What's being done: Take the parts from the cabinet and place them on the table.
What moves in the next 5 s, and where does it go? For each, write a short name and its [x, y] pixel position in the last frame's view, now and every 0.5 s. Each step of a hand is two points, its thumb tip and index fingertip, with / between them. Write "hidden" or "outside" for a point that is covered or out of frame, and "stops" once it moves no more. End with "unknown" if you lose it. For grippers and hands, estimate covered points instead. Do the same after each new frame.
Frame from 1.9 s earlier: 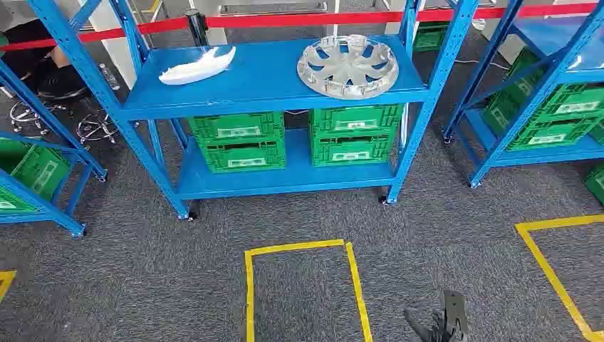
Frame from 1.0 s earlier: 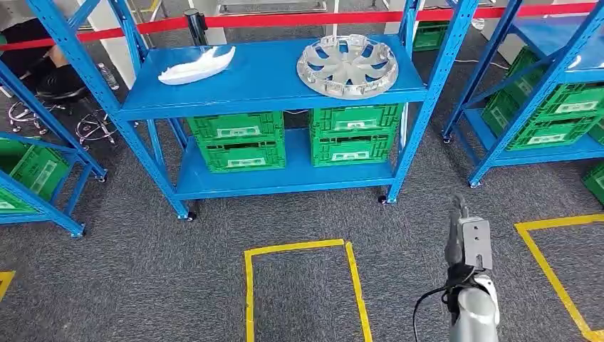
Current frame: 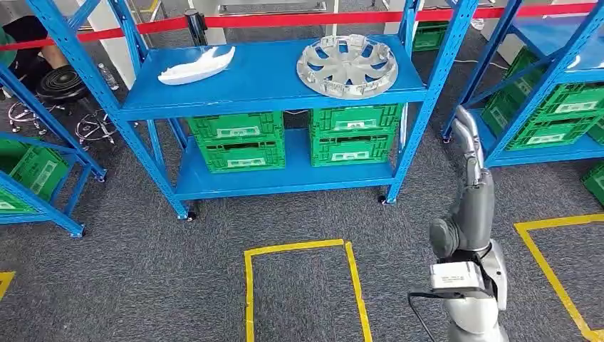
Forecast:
silver wheel hubcap: [347, 66] [347, 66] [349, 68] [341, 68] [360, 77] [356, 80] [367, 90] [365, 97] [377, 109] [373, 118] [380, 133]
right robot hand: [439, 230]/[459, 108] [438, 229]/[450, 107] [439, 232]/[450, 111] [432, 233]/[448, 113] [430, 233]/[448, 116] [428, 235]/[448, 119] [425, 235]/[446, 121] [425, 234]/[447, 122] [425, 236]/[447, 124] [426, 239]/[447, 127] [425, 242]/[445, 130]

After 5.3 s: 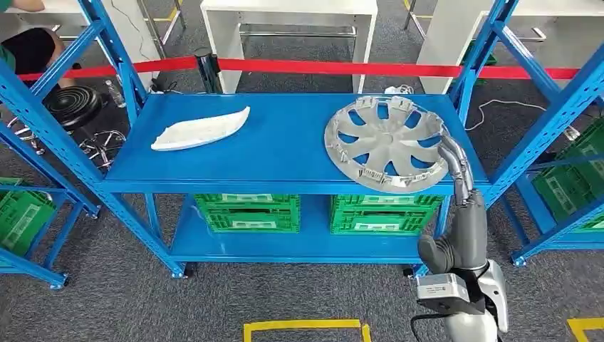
silver wheel hubcap: [387, 144] [386, 155] [389, 172] [390, 180] [392, 181] [394, 181] [394, 181] [394, 180] [398, 178] [402, 177] [401, 173]
right robot hand: [425, 244]/[444, 131] [425, 243]/[444, 132] [423, 231]/[442, 118] [390, 196]/[414, 103] [361, 180]/[384, 119] [361, 199]/[375, 159] [358, 205]/[370, 168] [357, 208]/[369, 176] [360, 211]/[368, 188] [364, 214]/[367, 201] [366, 212]/[369, 200]

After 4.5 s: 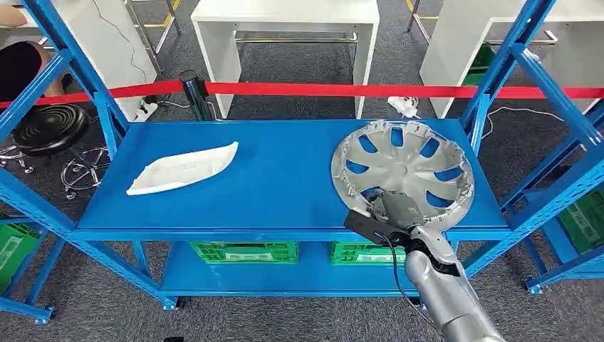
silver wheel hubcap: [402, 177] [401, 173] [400, 169] [405, 149] [414, 117] [421, 92] [424, 89] [429, 86] [434, 82] [430, 81] [425, 81]
right robot hand: [364, 214]/[367, 201] [366, 212]/[369, 200] [367, 210]/[371, 200] [372, 206]/[380, 196] [378, 199]/[393, 190] [383, 194]/[404, 186] [382, 198]/[407, 191] stops

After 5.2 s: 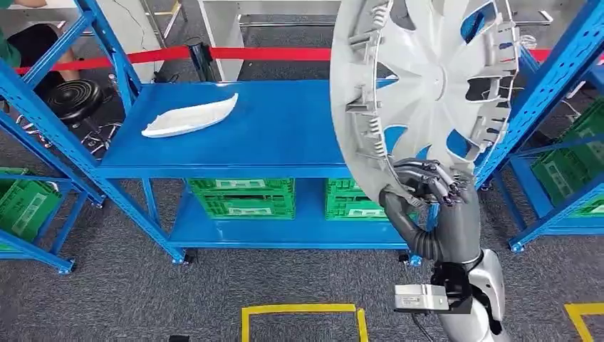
silver wheel hubcap: [425, 80] [423, 81] [425, 84] [427, 88] [426, 92] [426, 94] [426, 96] [427, 97] [427, 98] [432, 102] [444, 110]
right robot hand: [384, 195]/[410, 187] [382, 195]/[409, 187] [383, 197]/[409, 190] [384, 200]/[410, 193] [386, 203]/[412, 195] [388, 204]/[414, 196] [389, 205]/[416, 197] [391, 206]/[417, 197] [393, 207]/[418, 198] [397, 210]/[422, 201] [402, 218]/[428, 206]

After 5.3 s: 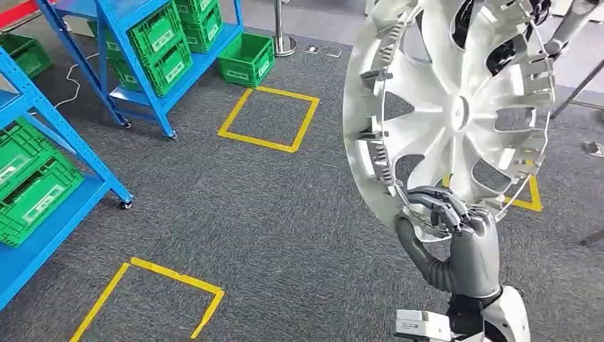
silver wheel hubcap: [449, 114] [449, 111] [450, 109] [461, 96] [472, 96] [485, 97] [498, 98] [508, 97] [515, 96] [510, 95] [502, 95]
right robot hand: [402, 222]/[431, 210] [405, 221]/[432, 210] [403, 216]/[431, 207] [406, 206]/[432, 196] [409, 203]/[435, 195] [417, 201]/[443, 193] [426, 198]/[450, 191] [430, 194]/[455, 187] [435, 189]/[460, 184] [434, 186]/[460, 181] [428, 186]/[455, 180]

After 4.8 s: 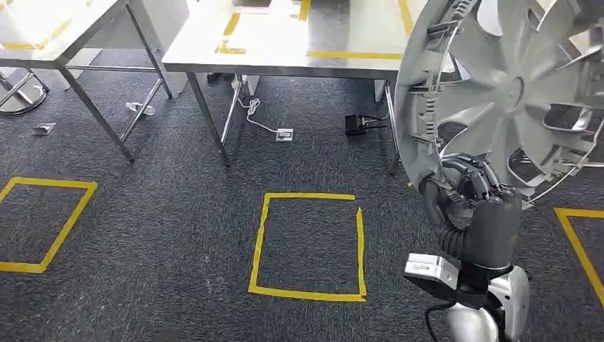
silver wheel hubcap: [503, 94] [500, 97] [497, 98] [494, 99] [493, 100] [492, 101] [491, 102] [490, 103] [490, 107] stops
right robot hand: [429, 185]/[456, 180] [427, 187]/[453, 181] [427, 189]/[452, 183] [425, 187]/[451, 182] [423, 189]/[449, 183] [422, 190]/[448, 185] [422, 191]/[447, 185] [421, 192]/[446, 186] [422, 196]/[446, 190] stops

